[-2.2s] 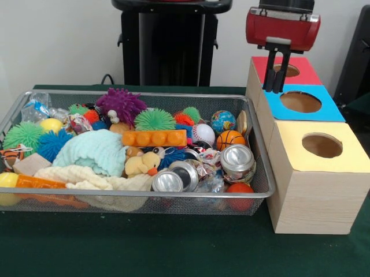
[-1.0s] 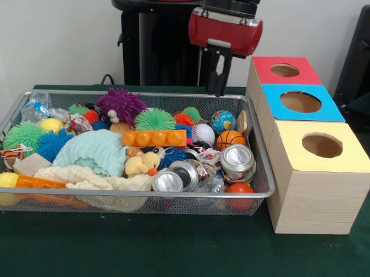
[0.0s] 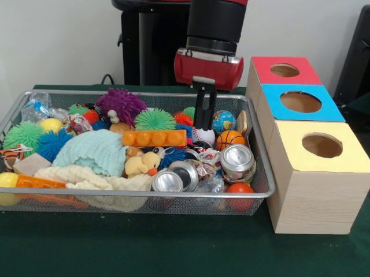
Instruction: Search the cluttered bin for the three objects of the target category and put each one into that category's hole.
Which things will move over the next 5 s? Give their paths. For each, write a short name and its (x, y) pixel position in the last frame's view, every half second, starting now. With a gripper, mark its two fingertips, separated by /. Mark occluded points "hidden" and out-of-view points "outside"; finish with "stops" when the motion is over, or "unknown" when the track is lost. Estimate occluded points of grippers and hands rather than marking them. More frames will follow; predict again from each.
gripper: (197, 126)/(197, 126) (214, 142)/(195, 139) (220, 149)/(196, 146) (222, 153)/(199, 150) (225, 152)/(203, 148) (210, 151)/(190, 144) (190, 149)/(171, 141) (178, 156)/(160, 148) (174, 161)/(156, 152) (188, 157)/(169, 148) (205, 142)/(185, 134)

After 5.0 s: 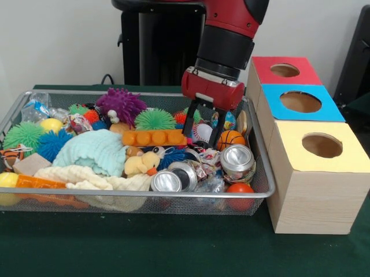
gripper: (205, 142)/(185, 134) (199, 145)/(180, 136) (192, 150)/(174, 141) (205, 151)/(187, 143) (219, 152)/(200, 144) (216, 162)/(198, 154) (209, 169)/(192, 160) (210, 170)/(193, 160) (208, 173)/(191, 164) (197, 185)/(181, 176) (196, 187)/(180, 178)

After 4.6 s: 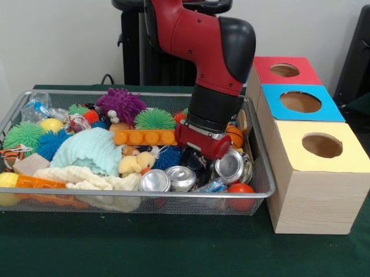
crumpled colorful paper: (200, 167) (203, 165) (214, 154) (222, 150) (225, 151) (224, 152) (224, 153) (227, 144) (220, 134) (210, 133) (210, 133)
crushed silver and gold can: (233, 166) (233, 166) (235, 155) (238, 151) (239, 151) (239, 152) (240, 151) (242, 149) (243, 145) stops
crushed black and red cola can: (191, 159) (192, 158) (196, 152) (197, 152) (197, 153) (196, 153) (196, 154) (200, 158) (203, 163) stops
gripper: (195, 187)/(179, 179) (199, 185)/(183, 176) (214, 164)/(197, 157) (221, 155)/(204, 148) (224, 158)/(207, 151) (216, 155)/(216, 155) (216, 155)/(216, 155) (227, 144)/(227, 144) (251, 103)/(251, 103) (248, 83)/(248, 83) (241, 89)/(224, 82)

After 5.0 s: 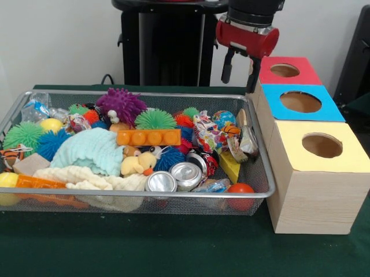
gripper: (242, 86)/(232, 82) (226, 97)/(208, 90) (207, 113)/(190, 105) (212, 126)/(194, 119) (222, 136)/(204, 129) (228, 144)/(210, 138) (229, 145)/(210, 138) (226, 127)/(207, 121) (218, 120)/(199, 113) (214, 128)/(196, 121) (206, 135)/(189, 128)

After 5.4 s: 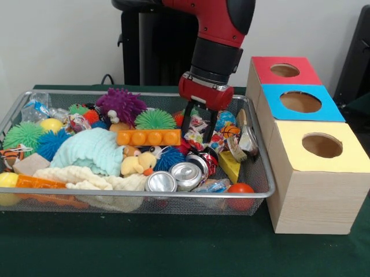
crumpled colorful paper: (202, 136) (202, 139) (205, 143) (219, 133) (232, 111) (241, 97) (246, 93) (255, 84) (272, 71) (283, 63) (289, 68)
crushed silver and gold can: (243, 144) (243, 144) (243, 144) (242, 142) (240, 145) (240, 156) stops
crushed black and red cola can: (202, 164) (205, 164) (208, 167) (210, 168) (208, 167) stops
gripper: (201, 138)/(184, 131) (198, 144)/(189, 140) (198, 148)/(198, 148) (211, 134)/(211, 134) (221, 104)/(221, 104) (228, 92)/(228, 92) (230, 89)/(230, 89) (242, 77)/(242, 77) (257, 64)/(257, 64) (265, 56)/(265, 56) (270, 64)/(270, 64)

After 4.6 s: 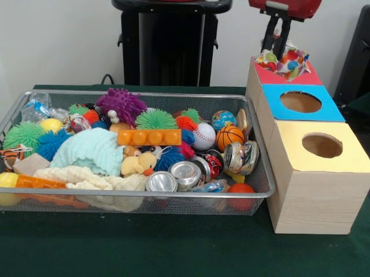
crumpled colorful paper: (284, 62) (290, 69) (298, 88) (305, 100) (320, 108) (315, 118) (305, 133) (304, 144) (310, 149) (325, 149) (333, 146)
gripper: (265, 56)/(265, 56) (270, 62)/(270, 62) (278, 80)/(278, 80) (285, 93)/(285, 93) (301, 100)/(301, 100) (296, 109)/(296, 109) (287, 124)/(287, 124) (284, 143)/(284, 143) (291, 151)/(291, 151) (307, 151)/(307, 151) (318, 147)/(318, 147)

